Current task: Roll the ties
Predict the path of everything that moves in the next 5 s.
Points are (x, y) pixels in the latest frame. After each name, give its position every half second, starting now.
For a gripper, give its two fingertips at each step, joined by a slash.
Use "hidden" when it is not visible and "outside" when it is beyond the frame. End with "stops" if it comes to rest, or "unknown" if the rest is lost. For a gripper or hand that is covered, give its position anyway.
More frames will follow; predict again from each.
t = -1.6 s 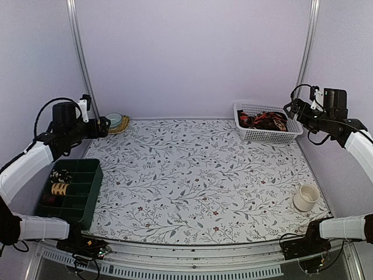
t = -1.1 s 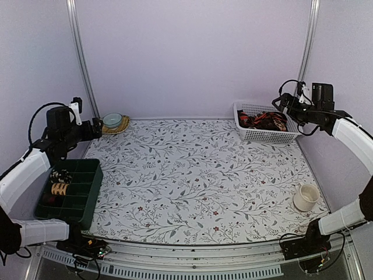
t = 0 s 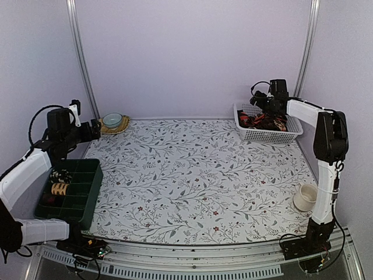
red and black striped tie: (252, 120) (252, 120) (251, 121) (250, 123) (250, 122) (251, 119) (257, 107) (270, 93) (289, 114) (267, 148) (240, 183)
robot's right gripper: (250, 100)/(265, 110) (242, 106)/(255, 116) (234, 113)/(247, 124) (235, 115)/(246, 124) (240, 107)/(243, 109) (245, 106)/(246, 106) (254, 97)/(255, 98) (299, 35)/(300, 35) (299, 77)/(300, 77) (263, 106)/(264, 106) (199, 161)/(216, 152)

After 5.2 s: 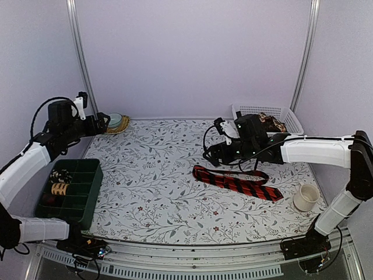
red and black striped tie: (240, 183) (240, 183) (240, 183) (240, 183) (240, 183) (241, 183) (241, 183) (222, 176) (205, 173) (206, 177) (206, 177)
robot's left gripper: (91, 121)/(111, 119) (160, 121)/(179, 131) (229, 139)/(240, 157) (248, 156)/(255, 177) (241, 167)/(248, 187) (243, 168)/(247, 180) (243, 170)/(243, 170) (220, 134)/(220, 134) (136, 125)/(150, 125) (116, 143)/(140, 138) (110, 137)/(133, 131)
robot's right gripper: (204, 155)/(221, 149) (258, 128)/(275, 137) (276, 128)/(290, 140) (277, 129)/(291, 142) (278, 130)/(291, 142) (277, 134)/(290, 146) (276, 134)/(290, 146) (268, 135)/(281, 147) (249, 163)/(263, 173) (248, 166)/(262, 176) (244, 172)/(259, 182)

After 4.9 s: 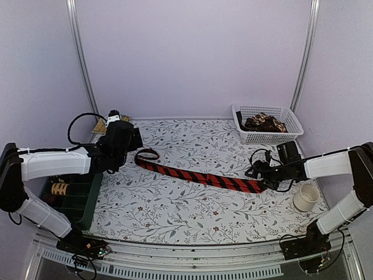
red and black striped tie: (206, 177) (206, 176) (206, 176) (206, 176) (206, 176) (220, 171) (226, 170) (229, 170) stops
robot's left gripper: (111, 138)/(135, 132) (103, 135)/(126, 127) (100, 137)/(123, 130) (99, 136)/(122, 129) (100, 135)/(122, 129) (106, 134)/(128, 127) (122, 133)/(143, 129) (158, 125)/(179, 130) (175, 135)/(192, 146) (185, 138)/(196, 154) (184, 146)/(191, 160)
robot's right gripper: (245, 174)/(259, 183) (253, 163)/(269, 174) (250, 154)/(267, 165) (228, 168)/(247, 172) (227, 175)/(246, 178) (244, 167)/(263, 171) (255, 165)/(274, 169) (244, 157)/(262, 161) (238, 158)/(256, 163) stops

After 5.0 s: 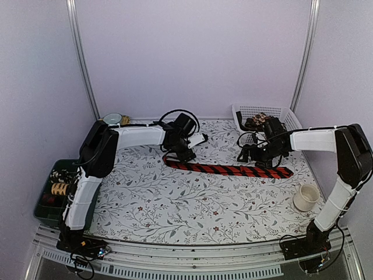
red and black striped tie: (230, 170) (230, 170) (230, 169) (227, 169) (223, 169) (220, 170) (222, 169) stops
robot's left gripper: (184, 145)/(190, 159) (183, 143)/(188, 157) (183, 147)/(183, 147) (163, 122)/(163, 122) (136, 146)/(147, 147) (120, 143)/(142, 140) (123, 148)/(144, 147) (137, 152)/(154, 154) (140, 154)/(153, 155) (144, 159)/(151, 160) (148, 159)/(148, 159)
robot's right gripper: (237, 160)/(255, 165) (237, 162)/(255, 167) (237, 164)/(255, 169) (237, 166)/(255, 170) (238, 166)/(256, 171) (239, 167)/(257, 171) (245, 164)/(263, 169) (242, 158)/(260, 164) (240, 156)/(257, 162) (239, 155)/(256, 161) (228, 156)/(245, 160)

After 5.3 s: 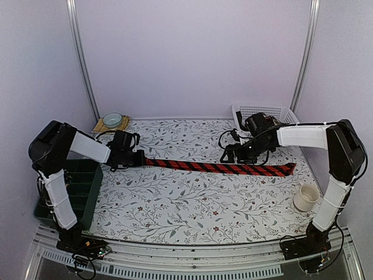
red and black striped tie: (222, 168) (223, 168) (223, 168) (223, 168) (223, 168) (226, 168) (230, 168) (232, 168) (229, 168) (225, 167) (229, 168)
robot's left gripper: (143, 160)/(144, 159) (135, 159)/(147, 158) (135, 160)/(147, 159) (138, 161)/(146, 158) (143, 161)/(143, 161) (147, 159)/(147, 159) (148, 159)/(149, 159) (147, 159)/(155, 160) (143, 155)/(153, 155) (138, 158)/(144, 156) (141, 154)/(147, 152)
robot's right gripper: (221, 161)/(238, 162) (216, 158)/(233, 159) (205, 152)/(221, 155) (200, 152)/(216, 156) (197, 152)/(212, 156) (191, 150)/(206, 154) (187, 149)/(201, 155) (183, 146)/(195, 155) (173, 141)/(183, 151) (162, 149)/(171, 157) (168, 157)/(177, 165)

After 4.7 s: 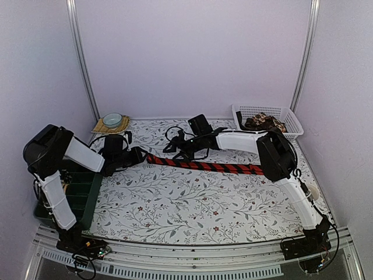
red and black striped tie: (225, 167) (233, 169) (241, 172) (247, 174) stops
robot's left gripper: (142, 155)/(147, 153) (142, 153)/(147, 150) (149, 160)/(155, 158) (154, 168)/(159, 167) (163, 171)/(165, 170) (168, 174)/(169, 173) (169, 173)/(171, 173) (168, 174)/(170, 173) (168, 172)/(171, 171) (170, 174)/(173, 173) (174, 172)/(176, 171)
robot's right gripper: (164, 152)/(174, 160) (173, 158)/(182, 165) (190, 167)/(199, 174) (182, 166)/(197, 170) (176, 172)/(191, 175) (168, 171)/(181, 176) (169, 171)/(182, 176) (172, 171)/(184, 176) (174, 169)/(186, 174) (171, 164)/(183, 170) (172, 165)/(182, 171)

